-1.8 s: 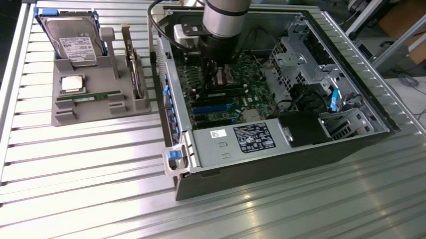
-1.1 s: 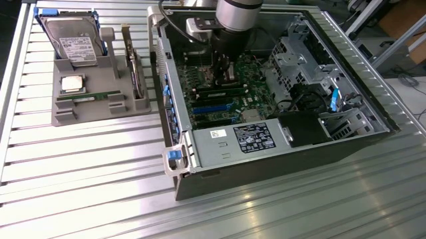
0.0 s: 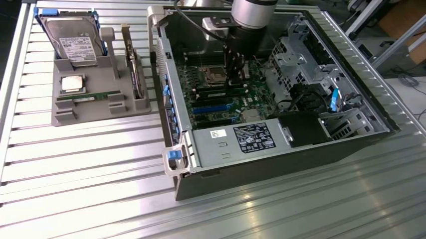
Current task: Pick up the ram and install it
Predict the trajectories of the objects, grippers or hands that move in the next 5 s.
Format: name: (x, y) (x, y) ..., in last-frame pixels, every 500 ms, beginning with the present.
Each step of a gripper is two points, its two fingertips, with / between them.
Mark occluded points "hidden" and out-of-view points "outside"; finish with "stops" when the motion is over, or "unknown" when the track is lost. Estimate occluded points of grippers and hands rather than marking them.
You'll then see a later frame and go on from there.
gripper: (229, 90)/(229, 90) (231, 89)/(231, 89) (238, 88)/(238, 88) (243, 85)/(243, 85) (243, 77)/(243, 77) (248, 75)/(248, 75) (256, 72)/(256, 72) (264, 63)/(264, 63) (268, 59)/(268, 60) stops

